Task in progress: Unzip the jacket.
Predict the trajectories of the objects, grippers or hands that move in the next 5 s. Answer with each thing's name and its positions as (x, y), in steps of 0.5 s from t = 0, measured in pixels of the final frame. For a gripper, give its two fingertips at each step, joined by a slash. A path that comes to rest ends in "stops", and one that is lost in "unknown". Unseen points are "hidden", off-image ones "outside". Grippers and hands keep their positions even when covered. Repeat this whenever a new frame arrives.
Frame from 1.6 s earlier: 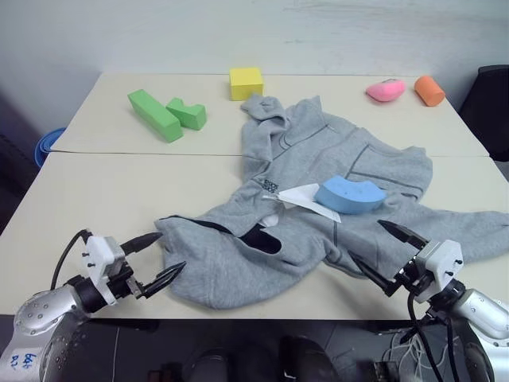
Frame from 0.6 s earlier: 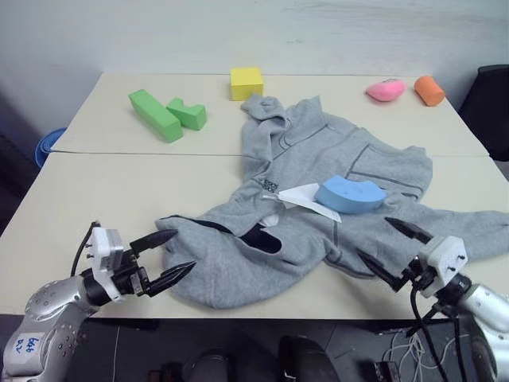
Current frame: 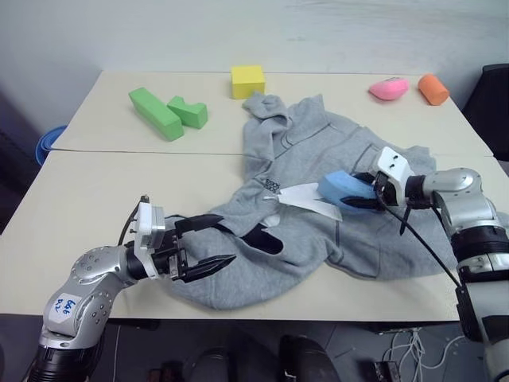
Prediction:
blue curved foam block: (350, 191) (422, 197) (495, 204) (498, 210) (500, 209) (503, 206) (494, 192) (480, 154) (458, 166) stops
left gripper: (224, 217)/(236, 256) (227, 216)/(240, 255) (231, 216)/(244, 255) (225, 225)/(238, 263) (229, 240)/(240, 283) (228, 234)/(240, 276) (227, 230)/(241, 271) (230, 217)/(245, 255) (228, 230)/(241, 270) (231, 275)/(235, 319) (227, 279)/(230, 294)
right gripper: (352, 175)/(340, 200) (423, 185)/(410, 203) (493, 195)/(480, 206) (494, 190)/(489, 207) (489, 193)/(457, 220) outside (499, 187)/(485, 201) (481, 153)/(471, 163) (465, 174)/(457, 185) (407, 238)/(399, 269) (394, 252)/(391, 259)

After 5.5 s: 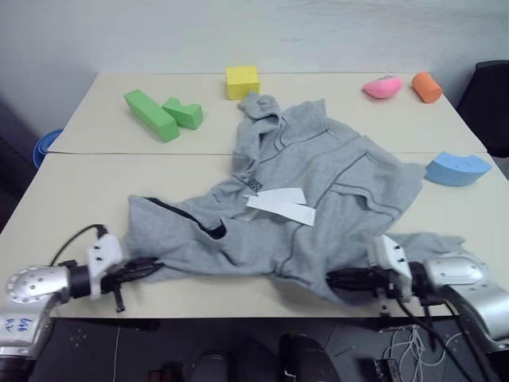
blue curved foam block: (457, 169) (457, 169) (457, 169) (457, 169) (462, 172) (468, 174) (471, 176) (468, 175) (465, 173) (462, 170) (460, 169)
grey hooded jacket: (300, 211) (286, 216) (280, 222) (274, 226) (279, 230) (284, 235) (290, 242) (290, 245) (287, 245) (284, 244) (283, 244)
white paper zipper tags: (283, 205) (261, 207) (252, 208) (244, 209) (248, 217) (253, 225) (260, 238) (262, 246) (260, 246) (256, 247) (251, 257)
left gripper: (159, 260)/(163, 265) (166, 253)/(168, 265) (195, 253)/(196, 276) (221, 251)/(223, 280) (207, 260)/(209, 280) (194, 268)/(196, 279) (193, 267)/(192, 289) (193, 238)/(192, 277) (201, 220)/(204, 258) (213, 214)/(219, 251) (205, 222)/(211, 256)
right gripper: (326, 275)/(326, 282) (328, 261)/(325, 278) (359, 236)/(357, 262) (383, 218)/(387, 247) (401, 269)/(401, 292) (419, 319)/(415, 337) (451, 354)/(444, 367) (409, 308)/(416, 343) (327, 250)/(331, 289) (257, 219)/(245, 244) (244, 236)/(232, 258)

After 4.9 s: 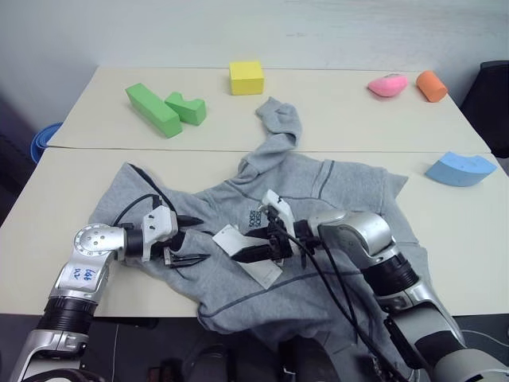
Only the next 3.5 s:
blue curved foam block: (460, 169) (457, 168) (457, 168) (460, 169) (462, 170) (449, 164) (443, 164) (443, 164)
white paper zipper tags: (251, 255) (253, 267) (293, 228) (336, 208) (436, 193) hidden hidden (480, 228)
left gripper: (204, 221)/(211, 255) (205, 225)/(211, 259) (205, 227)/(212, 260) (207, 225)/(216, 259) (207, 229)/(216, 263) (200, 236)/(210, 268) (194, 238)/(203, 272) (183, 239)/(189, 275)
right gripper: (243, 234)/(231, 258) (246, 246)/(239, 256) (282, 207)/(277, 214) (329, 187)/(328, 192) (457, 191)/(453, 197) outside outside (488, 200)/(455, 226)

